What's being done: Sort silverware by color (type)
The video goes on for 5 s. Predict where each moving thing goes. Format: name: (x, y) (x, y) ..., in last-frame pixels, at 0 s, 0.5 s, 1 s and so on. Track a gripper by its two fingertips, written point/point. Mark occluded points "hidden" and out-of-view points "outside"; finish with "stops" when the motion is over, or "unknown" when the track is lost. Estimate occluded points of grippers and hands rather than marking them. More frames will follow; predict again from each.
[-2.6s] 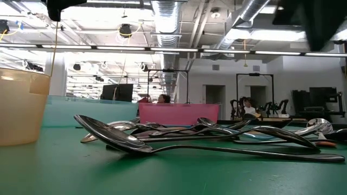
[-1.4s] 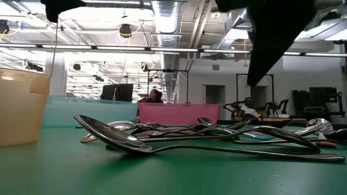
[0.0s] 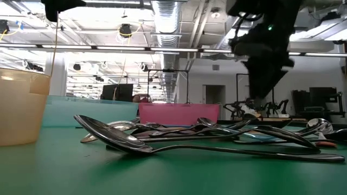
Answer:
black serving spoon with teal handle: (263, 123) (263, 123) (263, 123) (263, 123) (263, 123) (265, 123) (267, 123) (267, 123) (255, 117) (233, 95) (217, 71)
robot's right gripper: (253, 100)/(262, 99) (260, 122)/(270, 121) (248, 121)/(258, 119) (237, 123)/(247, 122) (246, 131)/(256, 130) (253, 133)/(256, 133) (253, 131)/(254, 131) (247, 127)/(248, 127) (234, 116)/(235, 116) (216, 97)/(216, 97) (196, 49)/(196, 50)

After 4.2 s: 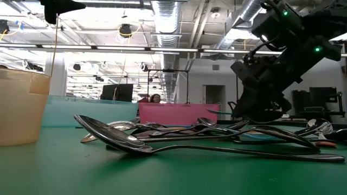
black serving spoon with teal handle: (250, 115) (224, 85) (214, 64) (204, 43) (195, 22) (194, 18) (194, 15) (194, 14) (194, 11) (192, 8) (188, 5)
robot's right gripper: (233, 114)/(233, 115) (207, 82)/(207, 83) (192, 39)/(192, 39) (182, 14)/(182, 15) (182, 14)/(182, 15) (182, 3)/(182, 4) (181, 4)/(182, 5) (181, 4)/(182, 5) outside/(182, 1) outside outside

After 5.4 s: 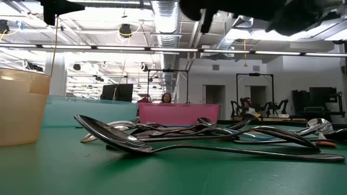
black serving spoon with teal handle: (185, 3) (136, 1) hidden hidden (61, 5) (60, 6) (59, 7) (60, 8) (67, 11) (72, 8) (69, 4)
robot's left gripper: (85, 9)/(87, 0) (85, 9)/(87, 0) (85, 10)/(87, 2) (84, 12)/(86, 4) (84, 13)/(86, 5) (84, 14)/(86, 6) (84, 14)/(86, 6) (83, 14)/(86, 6) (83, 16)/(86, 8) (83, 19)/(86, 12) (82, 20)/(85, 13)

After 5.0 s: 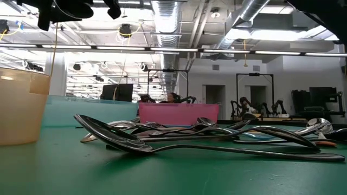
black serving spoon with teal handle: (69, 4) (73, 2) (74, 3) (54, 25) (40, 25) (26, 43) (24, 47) (20, 58) (16, 59) (19, 66) (19, 67)
robot's right gripper: outside outside outside (24, 2)/(25, 3) outside outside outside outside outside outside outside

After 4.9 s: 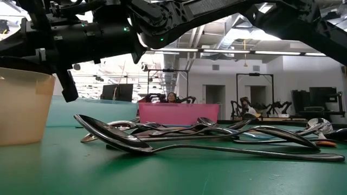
robot's left gripper: (81, 22)/(85, 16) (81, 22)/(85, 16) (81, 23)/(85, 16) (80, 28)/(83, 22) (81, 24)/(84, 18) (68, 7)/outside (78, 20)/(78, 11) (81, 22)/(81, 12) (78, 36)/(80, 28) (74, 44)/(78, 38) (74, 43)/(78, 37)
robot's right gripper: outside outside outside outside outside outside outside (222, 17)/(223, 24) (212, 61)/(215, 64) (218, 82)/(222, 84) (242, 106)/(247, 109)

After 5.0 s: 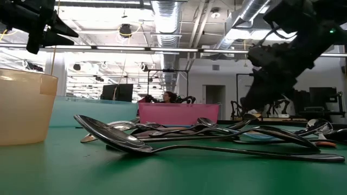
robot's right gripper: (242, 106)/(247, 109) (247, 101)/(250, 104) (247, 93)/(250, 94) (218, 77)/(223, 81) (193, 68)/(198, 69) (182, 94)/(188, 93) (182, 117)/(188, 116) (185, 120)/(191, 120) (186, 126)/(191, 125) (189, 123)/(190, 123) (191, 117)/(193, 117)

